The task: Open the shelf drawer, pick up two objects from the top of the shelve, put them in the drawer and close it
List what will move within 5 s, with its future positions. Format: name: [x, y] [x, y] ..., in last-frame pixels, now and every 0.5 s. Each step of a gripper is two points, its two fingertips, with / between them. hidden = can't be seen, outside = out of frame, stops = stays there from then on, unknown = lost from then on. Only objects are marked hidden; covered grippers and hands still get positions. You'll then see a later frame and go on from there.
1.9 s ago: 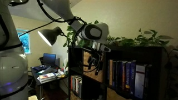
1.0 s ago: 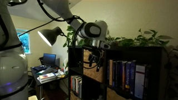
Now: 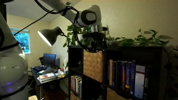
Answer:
gripper: [104, 54]/[96, 52] [99, 53]/[91, 52] [95, 51]/[87, 52] [94, 52]/[86, 52] [93, 51]/[85, 52] [91, 50]/[84, 52] [92, 51]/[85, 54] [91, 51]/[85, 54] [91, 52]/[85, 55] [88, 55]/[81, 57] [87, 56]/[80, 58]

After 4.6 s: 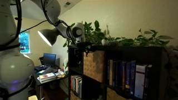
woven wicker drawer: [94, 66] [94, 66] [94, 66] [94, 66] [94, 66] [93, 66] [92, 66] [91, 67] stops
gripper: [87, 57]/[79, 58] [89, 54]/[81, 57] [91, 51]/[85, 55] [92, 51]/[86, 55] [92, 52]/[86, 57] [91, 52]/[85, 56] [90, 53]/[83, 55] [87, 53]/[79, 55] [88, 52]/[80, 54] [90, 49]/[83, 50] [95, 43]/[87, 45]

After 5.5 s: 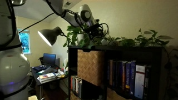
small white figurine: [105, 42] [105, 42] [105, 42] [104, 42] [100, 41] [93, 42] [90, 45] hidden hidden hidden hidden
gripper: [103, 39]/[95, 42] [106, 40]/[99, 44] [107, 42]/[102, 45] [106, 43]/[103, 44] [102, 42]/[100, 43] [93, 43]/[91, 43] [91, 47]/[89, 47] [93, 51]/[91, 52] [95, 49]/[89, 50] [100, 42]/[92, 44] [107, 38]/[99, 41]

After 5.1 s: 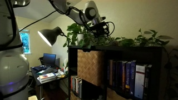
dark striped figurine: [112, 43] [112, 43] [112, 43] [110, 42] [107, 42] [103, 43] [95, 45] [94, 48] [95, 52] hidden hidden
gripper: [108, 38]/[100, 41] [115, 39]/[107, 42] [116, 42]/[109, 45] [115, 43]/[112, 45] [113, 43]/[111, 44] [105, 43]/[103, 44] [95, 45]/[93, 46] [95, 49]/[93, 49] [97, 52]/[94, 52] [97, 49]/[90, 50] [93, 48]/[85, 48]

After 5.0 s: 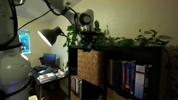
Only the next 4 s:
gripper: [93, 48]/[85, 48] [89, 50]/[84, 49] [84, 50]/[83, 50] [84, 55]/[84, 54] [88, 56]/[88, 55] [89, 55]/[89, 55] [91, 55]/[91, 55] [91, 55]/[90, 55] [88, 53]/[83, 52]

